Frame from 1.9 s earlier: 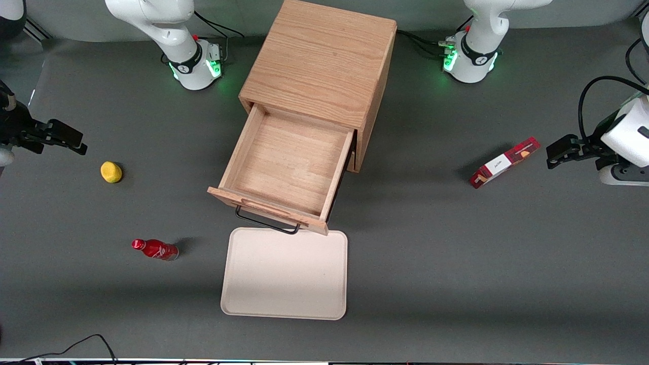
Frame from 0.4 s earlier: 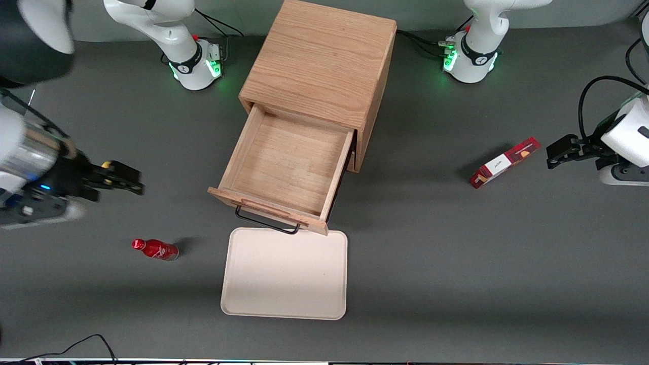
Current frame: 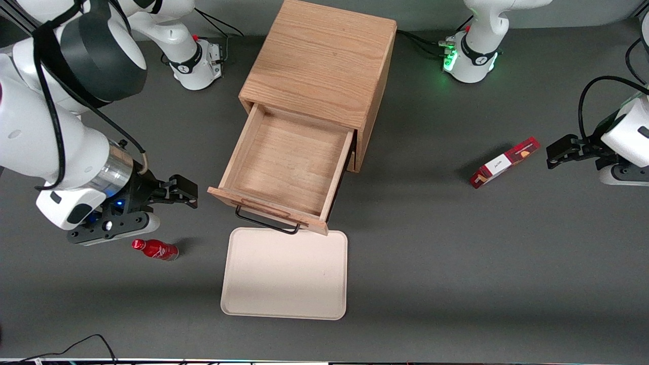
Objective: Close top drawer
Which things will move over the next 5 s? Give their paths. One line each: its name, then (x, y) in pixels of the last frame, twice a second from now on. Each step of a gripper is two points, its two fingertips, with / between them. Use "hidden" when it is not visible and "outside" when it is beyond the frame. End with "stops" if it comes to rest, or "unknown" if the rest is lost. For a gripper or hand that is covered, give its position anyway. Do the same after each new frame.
gripper: (154, 214)/(195, 204) (164, 224)/(191, 187) (165, 230)/(184, 190) (204, 226)/(215, 188) (210, 237)/(220, 202) (220, 256)/(234, 224) (229, 253)/(243, 222) (243, 245)/(258, 216) (247, 245)/(262, 217) (249, 245)/(265, 218) (256, 240)/(274, 216)

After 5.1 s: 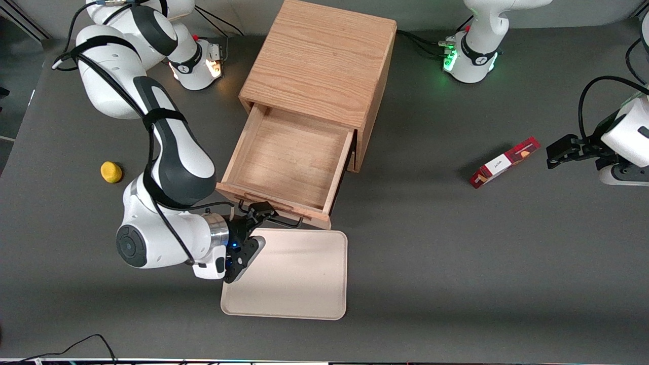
wooden top drawer: (290, 162) (293, 156) (296, 147) (300, 138) (304, 127) (307, 115) (311, 104) (313, 97) stops
gripper: (258, 239)/(276, 214) (263, 230)/(281, 206) (263, 218)/(281, 194) (263, 206)/(281, 182) (269, 192)/(288, 168) (276, 180)/(295, 156) (283, 165)/(303, 142) (281, 156)/(301, 134) (282, 155)/(302, 133) (282, 153)/(303, 131) (273, 141)/(296, 115)

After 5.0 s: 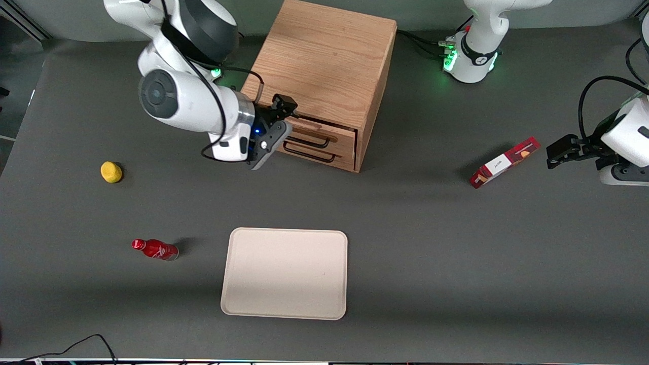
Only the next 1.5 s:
gripper: (273, 141)/(296, 115) (209, 124)/(246, 106) (60, 122)/(101, 124) (68, 135)/(103, 142)

